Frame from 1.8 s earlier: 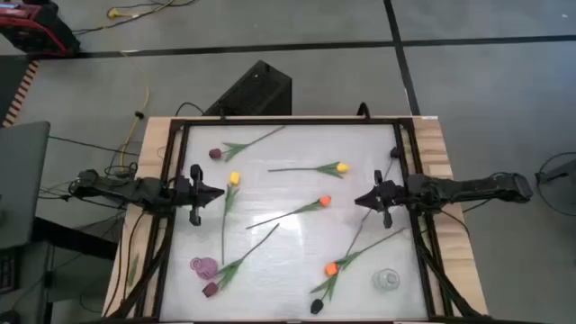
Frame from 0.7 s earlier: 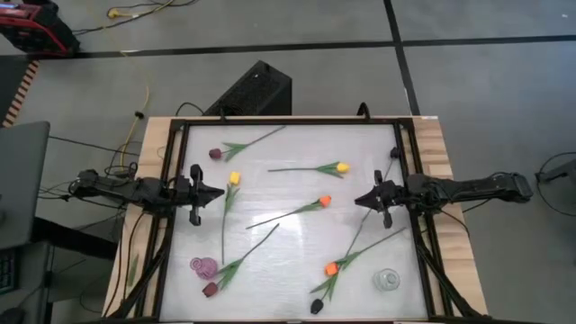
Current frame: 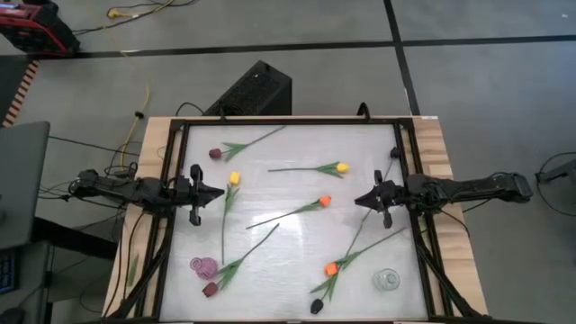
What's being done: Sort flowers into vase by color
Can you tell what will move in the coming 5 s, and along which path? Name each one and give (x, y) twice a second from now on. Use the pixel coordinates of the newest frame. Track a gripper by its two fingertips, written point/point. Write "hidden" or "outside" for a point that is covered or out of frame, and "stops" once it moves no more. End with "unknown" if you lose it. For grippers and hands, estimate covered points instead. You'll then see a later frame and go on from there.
black tulip without leaves: (380, 184) (380, 184) (380, 184) (380, 184) (380, 184) (380, 184) (380, 184) (380, 184) (371, 177) (325, 159) (267, 188)
robot's left gripper: (224, 193)/(224, 193) (224, 193)/(224, 193) (222, 187)/(222, 187) (219, 178)/(219, 178) (217, 169)/(217, 169) (220, 178)/(220, 178) (224, 187)/(224, 187) (224, 187)/(224, 187) (222, 178)/(222, 178) (218, 170)/(218, 170) (214, 163)/(214, 163)
robot's right gripper: (354, 204)/(354, 201) (354, 204)/(354, 201) (354, 204)/(354, 202) (353, 195)/(353, 192) (359, 166)/(360, 164) (368, 169)/(371, 168) (385, 181)/(391, 180) (376, 181)/(388, 181) (370, 171)/(371, 171) (313, 144)/(313, 144) (257, 200)/(257, 200)

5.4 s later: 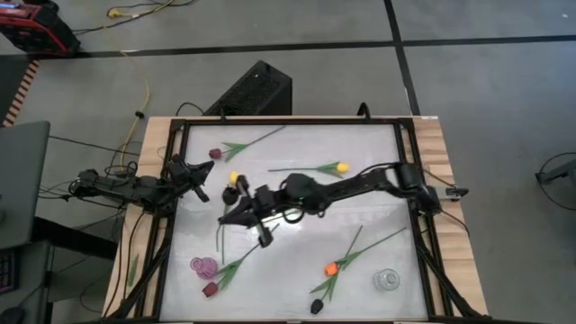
black tulip without leaves: (224, 219) (204, 230) (198, 231) (203, 238) (201, 243) stops
black tulip with leaves: (337, 271) (337, 271) (337, 271) (337, 271) (337, 271) (337, 271) (337, 271) (337, 271) (334, 268) (315, 245) (296, 223)
orange tulip: (362, 252) (362, 252) (362, 252) (362, 252) (362, 252) (362, 252) (362, 252) (362, 252) (360, 250) (343, 237) (327, 224)
robot's right gripper: (220, 222)/(220, 222) (200, 233)/(199, 233) (195, 233)/(195, 233) (196, 242)/(195, 238) (211, 256)/(205, 246) (271, 256)/(271, 244) (322, 258)/(320, 242) (360, 247)/(355, 232) (354, 249)/(347, 235) (346, 256)/(343, 253) (322, 225)/(322, 225)

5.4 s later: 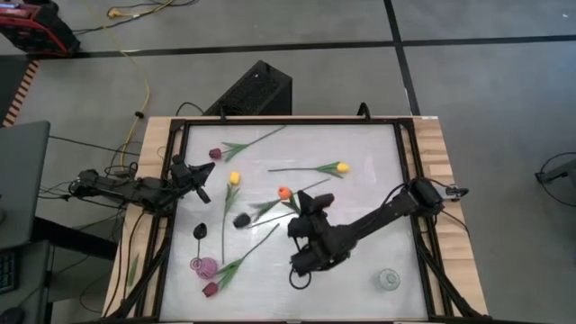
black tulip with leaves: (279, 203) (291, 189) (302, 175) (284, 197) (266, 220) (243, 237) (220, 252) (213, 250) (212, 249) (212, 227) (200, 211)
orange tulip: (312, 212) (326, 206) (340, 200) (330, 213) (320, 226) stops
robot's right gripper: (299, 190)/(299, 190) (304, 183)/(304, 183) (323, 182)/(323, 182) (327, 228)/(327, 228) (279, 245)/(279, 245) (229, 224)/(229, 224) (210, 261)/(210, 261) (200, 259)/(200, 259) (201, 257)/(200, 257) (203, 255)/(202, 252) (215, 252)/(214, 249)

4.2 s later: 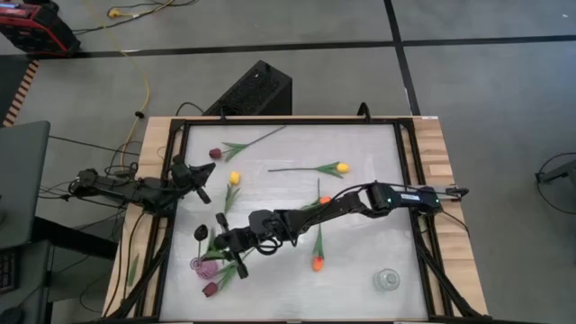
black tulip without leaves: (200, 246) (187, 247) (191, 244) stops
black tulip with leaves: (213, 247) (211, 214) (193, 210) (189, 210) (193, 215) (195, 222) (195, 224) (197, 231) (198, 236) stops
robot's left gripper: (215, 165)/(215, 165) (215, 165)/(215, 165) (215, 165)/(215, 165) (216, 166)/(216, 166) (217, 168)/(217, 168) (217, 168)/(217, 168) (217, 168)/(217, 168) (218, 170)/(218, 170) (219, 171)/(219, 171) (222, 171)/(222, 171) (231, 166)/(231, 166)
robot's right gripper: (202, 259)/(201, 257) (206, 251)/(205, 248) (229, 249)/(229, 246) (209, 188)/(209, 188) (190, 200)/(190, 199) (239, 192)/(239, 192) (203, 190)/(203, 190) (208, 205)/(208, 205) (225, 199)/(225, 199) (285, 202)/(286, 201) (285, 220)/(285, 220)

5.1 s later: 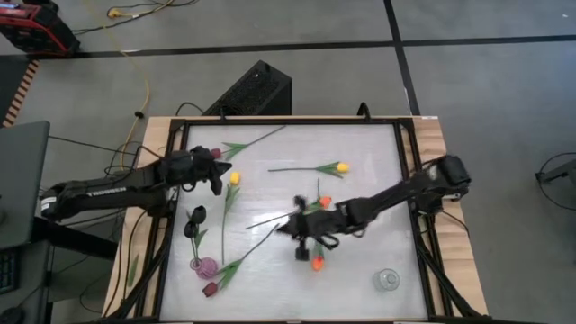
dark red tulip: (239, 263) (239, 263) (239, 261) (241, 256) (251, 237) (242, 194) (219, 147) (216, 149) (211, 156) (208, 160) (189, 155)
robot's left gripper: (233, 165)/(233, 165) (231, 169)/(231, 169) (230, 171)/(230, 171) (231, 179)/(231, 179) (217, 170)/(217, 170) (213, 161)/(213, 161) (218, 157)/(219, 168) (225, 149)/(228, 162) (227, 156)/(227, 170) (227, 164)/(226, 169) (218, 169)/(218, 169)
robot's right gripper: (275, 229)/(275, 228) (254, 248)/(253, 243) (266, 240)/(263, 231) (279, 238)/(279, 238) (290, 240)/(290, 239) (267, 190)/(267, 190) (238, 171)/(238, 171) (237, 173)/(237, 173) (236, 179)/(236, 179) (236, 184)/(236, 183) (237, 202)/(235, 191)

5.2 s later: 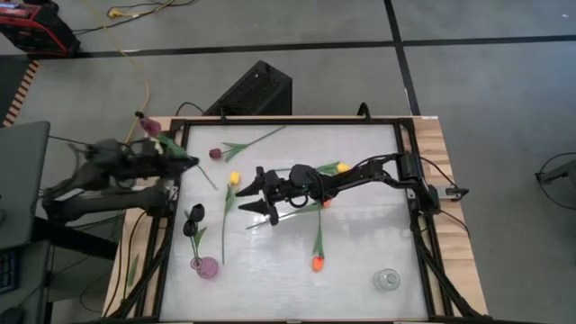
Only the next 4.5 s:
dark red tulip: (176, 151) (150, 181) (141, 192) (131, 215) (129, 237) (143, 244) (157, 252) (172, 252) (187, 246) (188, 246)
robot's left gripper: (199, 162)/(199, 162) (166, 202)/(166, 202) (155, 217)/(155, 217) (158, 239)/(158, 239) (162, 256)/(162, 256) (172, 257)/(172, 257) (181, 265)/(181, 265) (194, 256)/(190, 259) (190, 246)/(182, 253) (184, 227)/(180, 234)

